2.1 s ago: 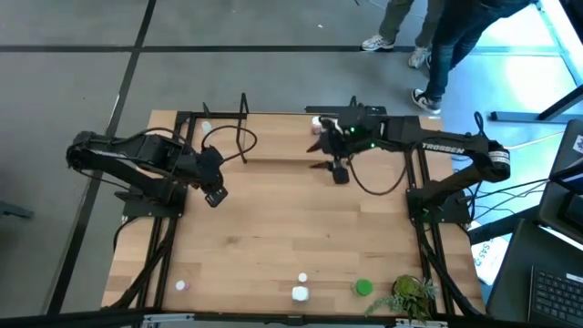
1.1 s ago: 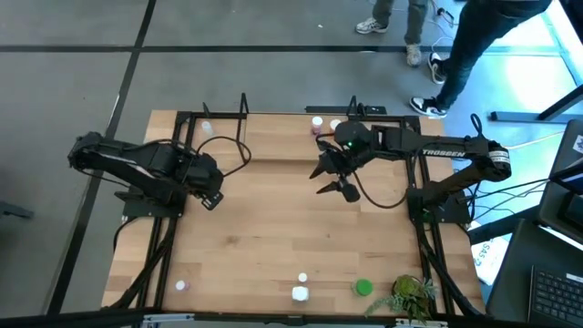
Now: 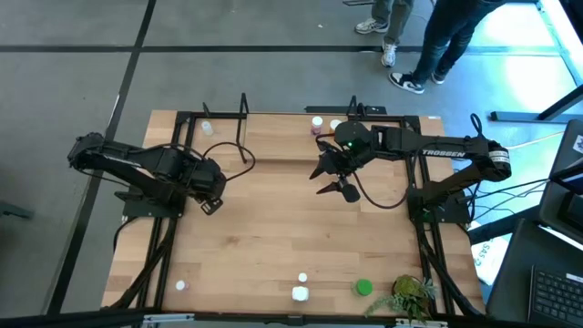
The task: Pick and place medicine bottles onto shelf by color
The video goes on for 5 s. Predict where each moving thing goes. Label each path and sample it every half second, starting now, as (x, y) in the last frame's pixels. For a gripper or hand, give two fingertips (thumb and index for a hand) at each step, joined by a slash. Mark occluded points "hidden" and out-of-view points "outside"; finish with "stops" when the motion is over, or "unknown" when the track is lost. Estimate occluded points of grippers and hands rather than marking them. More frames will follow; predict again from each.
white medicine bottle with blue label: hidden hidden (219, 185) (219, 183) (219, 183) (219, 182) (228, 173) (249, 151) (270, 130) hidden hidden
robot's left gripper: (206, 190)/(209, 193) (203, 183)/(212, 196) (205, 182)/(213, 194) (206, 180)/(215, 192) (208, 179)/(216, 191) (209, 181)/(214, 188) (214, 180)/(219, 188) (236, 148)/(240, 158) (264, 120)/(267, 131) (271, 121)/(274, 130) (269, 120)/(272, 128)
robot's right gripper: (316, 193)/(310, 179) (316, 193)/(310, 179) (316, 193)/(310, 179) (316, 193)/(310, 179) (316, 193)/(310, 179) (316, 193)/(310, 179) (316, 193)/(310, 179) (316, 193)/(310, 179) (316, 193)/(310, 179) (315, 192)/(308, 178) (305, 171)/(305, 156)

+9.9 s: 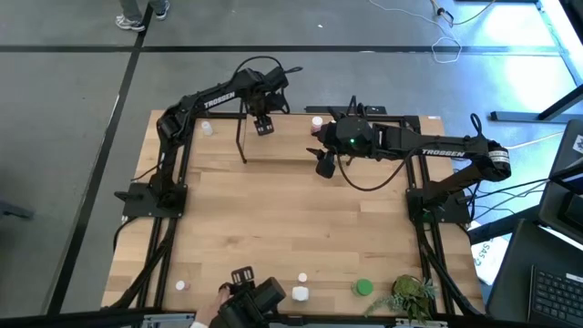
hand on the left: (232, 307)/(226, 288) (232, 307)/(228, 287) (233, 301)/(225, 283) (233, 298)/(224, 284) (230, 313)/(219, 300) outside outside outside outside outside outside
robot's left gripper: (261, 114)/(264, 124) (263, 114)/(266, 124) (261, 111)/(265, 125) (261, 109)/(265, 123) (262, 101)/(266, 116) (258, 114)/(264, 129) (257, 151)/(263, 168) (241, 189)/(248, 207) (224, 201)/(229, 220) (218, 202)/(224, 220) (222, 205)/(228, 223)
robot's right gripper: (307, 148)/(312, 135) (307, 148)/(312, 135) (307, 148)/(312, 135) (307, 148)/(312, 135) (307, 148)/(312, 135) (307, 148)/(312, 135) (307, 149)/(312, 135) (305, 151)/(311, 138) (314, 211)/(308, 197) (344, 263)/(336, 249) (373, 282)/(367, 267)

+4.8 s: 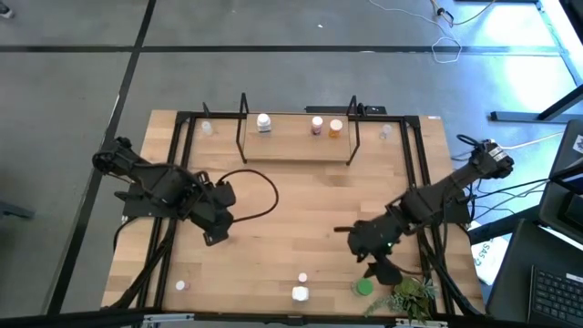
robot's left gripper: (219, 202)/(225, 221) (223, 204)/(229, 222) (241, 224)/(235, 245) (240, 232)/(232, 252) stops
robot's right gripper: (364, 277)/(358, 263) (381, 291)/(377, 276) (378, 287)/(374, 271) (378, 286)/(374, 270) (377, 285)/(372, 268) (375, 290)/(370, 273) (373, 293)/(368, 276) (370, 294)/(365, 276) (369, 297)/(363, 274) (369, 301)/(362, 279) (367, 300)/(360, 279)

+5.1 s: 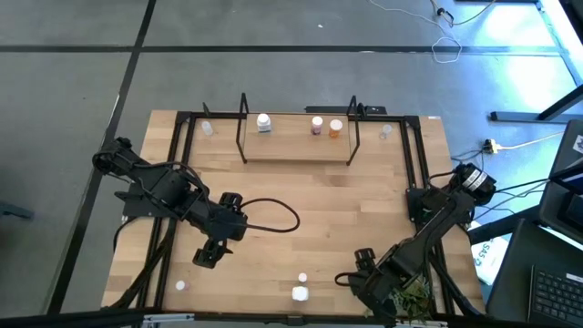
green-capped medicine bottle: hidden hidden hidden hidden (308, 183) (303, 165) (297, 141) (296, 133) (300, 136) (311, 136) hidden
robot's left gripper: (241, 232)/(233, 252) (241, 232)/(233, 252) (241, 232)/(233, 252) (241, 232)/(233, 252) (245, 225)/(238, 246) (256, 179)/(263, 196) (255, 158)/(266, 171) stops
robot's right gripper: (366, 300)/(360, 279) (363, 295)/(358, 280) (354, 286)/(349, 272) (332, 256)/(326, 242) (310, 197)/(309, 183) (302, 153)/(303, 141) (296, 136)/(298, 125) (293, 133)/(295, 122) (299, 139)/(300, 129) (313, 138)/(315, 127) (325, 148)/(327, 137)

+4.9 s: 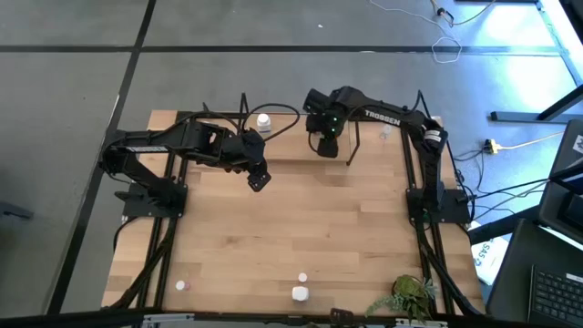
robot's left gripper: (255, 156)/(266, 169) (255, 155)/(266, 169) (255, 155)/(266, 169) (255, 156)/(266, 170) (241, 166)/(251, 182) (224, 190)/(232, 207) (217, 207)/(221, 226) (213, 214)/(216, 234) (215, 214)/(219, 234) (217, 217)/(220, 237) (216, 219)/(219, 239)
robot's right gripper: (325, 147)/(326, 136) (325, 149)/(327, 138) (324, 149)/(325, 136) (316, 140)/(317, 127) (322, 151)/(317, 137) (331, 182)/(323, 167) (330, 230)/(320, 214) (319, 251)/(308, 237) (310, 267)/(297, 254) (311, 277)/(298, 266) (309, 279)/(296, 270)

